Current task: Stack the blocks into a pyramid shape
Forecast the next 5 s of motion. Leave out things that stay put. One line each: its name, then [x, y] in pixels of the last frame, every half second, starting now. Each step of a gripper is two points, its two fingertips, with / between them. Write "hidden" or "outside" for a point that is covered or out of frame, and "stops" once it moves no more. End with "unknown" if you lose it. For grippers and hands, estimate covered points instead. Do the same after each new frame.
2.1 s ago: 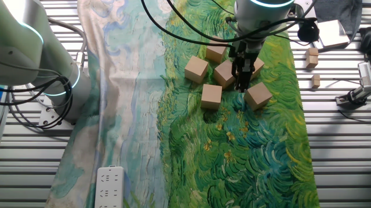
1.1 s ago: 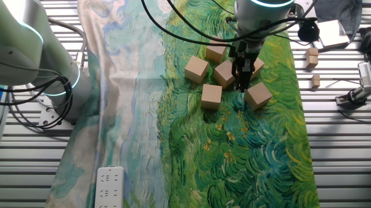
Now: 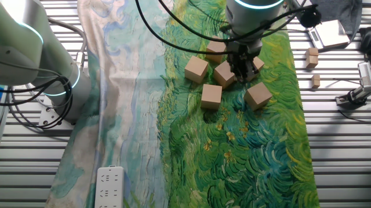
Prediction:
gripper: [233, 69]/[239, 80] [236, 73]/[236, 74] [236, 74]/[236, 74] [236, 73]/[236, 73] [236, 73]/[236, 73] [236, 73]/[236, 73] [236, 73]/[236, 73] [236, 73]/[236, 73] [241, 72]/[241, 72] [250, 75]/[250, 75] [263, 77]/[263, 77]

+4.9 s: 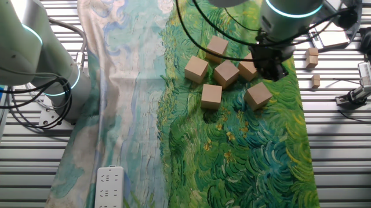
gripper: [261, 76]/[261, 76] [271, 77]/[271, 77] [274, 80]/[274, 80] [273, 80]/[274, 82] [268, 76]/[277, 87] [264, 76]/[276, 90] [267, 86]/[281, 99] [269, 89]/[278, 99] [261, 76]/[273, 90] [251, 67]/[261, 81] [238, 64]/[246, 79]

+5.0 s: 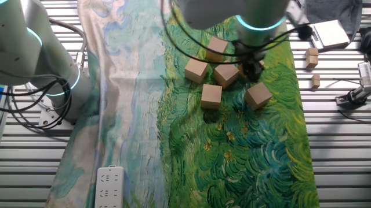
gripper: [238, 64]/[246, 79] [231, 61]/[241, 80] [229, 60]/[239, 79] [228, 61]/[238, 80] [230, 58]/[238, 79] [229, 59]/[238, 79] [225, 61]/[234, 81] [224, 62]/[232, 83] [225, 62]/[232, 83] stops

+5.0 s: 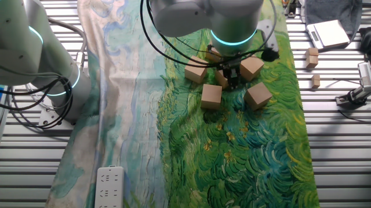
wooden cube: [227, 75] [227, 75] [227, 75] [227, 75] [227, 75] [227, 75] [228, 75] [229, 74] [230, 74] [226, 75] [221, 80]
gripper: [227, 61]/[232, 82] [228, 60]/[233, 81] [227, 61]/[235, 80] [226, 62]/[237, 80] [224, 63]/[238, 79] [223, 63]/[238, 79] [225, 67]/[237, 80] [227, 65]/[236, 78] [229, 63]/[238, 76] [226, 64]/[234, 78] [222, 69]/[229, 84]

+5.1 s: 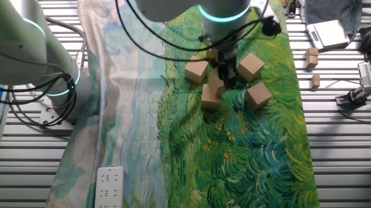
wooden cube: [220, 81] [216, 86] [214, 89] stops
gripper: [220, 71]/[227, 86] [216, 74]/[222, 90] [214, 77]/[219, 93] stops

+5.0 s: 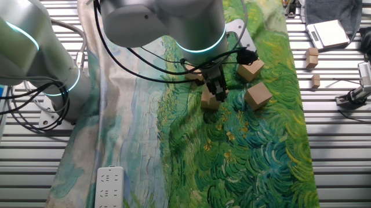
gripper: [214, 80]/[220, 96] [214, 75]/[221, 91] [216, 71]/[224, 89] [228, 72]/[232, 82] [241, 75]/[241, 75] [250, 75]/[250, 75] stops

